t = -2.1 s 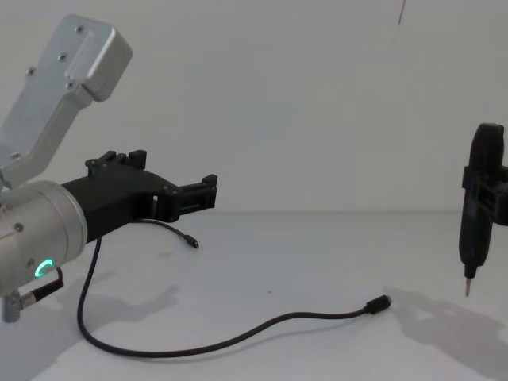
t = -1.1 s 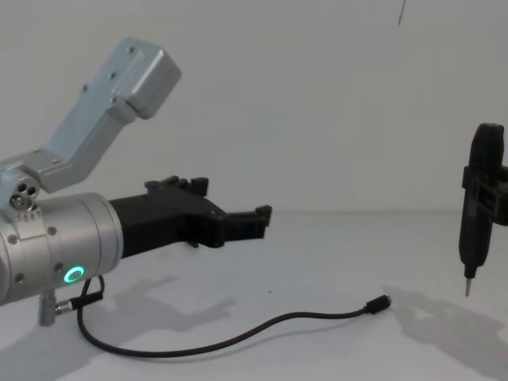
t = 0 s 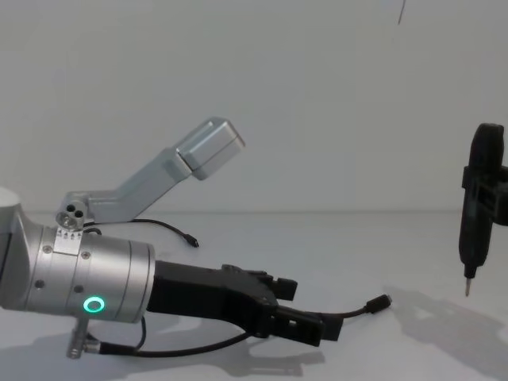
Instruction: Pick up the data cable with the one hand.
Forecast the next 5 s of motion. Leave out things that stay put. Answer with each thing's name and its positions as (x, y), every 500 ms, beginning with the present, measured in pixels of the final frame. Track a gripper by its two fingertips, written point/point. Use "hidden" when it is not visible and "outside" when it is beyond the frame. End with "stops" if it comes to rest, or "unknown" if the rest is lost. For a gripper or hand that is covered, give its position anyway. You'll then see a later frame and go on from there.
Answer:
black data cable: (200, 306) (200, 306) (205, 309) (207, 310) (214, 297) (220, 275) (203, 265) (179, 267) (164, 275) (158, 278) (157, 279)
robot's left gripper: (297, 287)/(338, 326) (308, 302)/(339, 332) (315, 310)/(327, 322) (316, 314)/(318, 317) (317, 302)/(320, 305) (331, 244)/(333, 246) (316, 228)/(318, 231) (285, 242)/(286, 245) (272, 248)/(274, 251) (269, 250)/(270, 253) (268, 250)/(269, 253)

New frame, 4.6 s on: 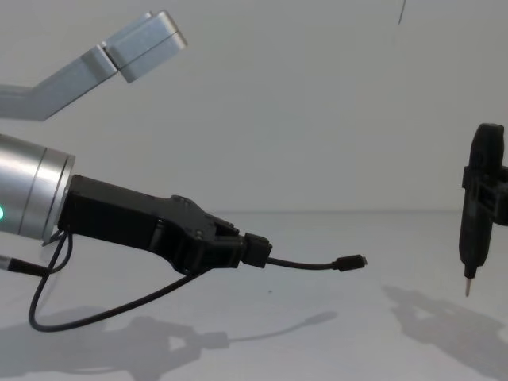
black voltage tester pen: (479, 202) (478, 196) (459, 163) (435, 150) (410, 137) (412, 139) (414, 140) (405, 140) (406, 151) (418, 169) (425, 175)
robot's right gripper: (471, 177)/(491, 175) (470, 171)/(490, 169) (450, 138)/(469, 136) (421, 117)/(439, 116) (404, 113)/(421, 113) (402, 111)/(417, 110) (408, 114)/(421, 114) (398, 108)/(410, 111) (401, 120)/(413, 124) (416, 144)/(428, 146) (419, 146)/(431, 148)

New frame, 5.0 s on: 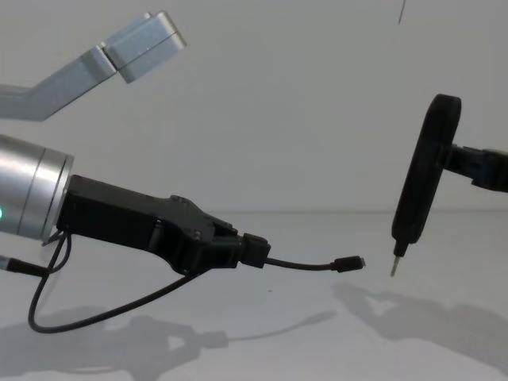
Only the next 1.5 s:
black voltage tester pen: (425, 175) (418, 162) (406, 166) (403, 167)
robot's right gripper: (419, 146)/(431, 148) (414, 132)/(425, 135) (399, 136)/(410, 139) (398, 136)/(409, 139)

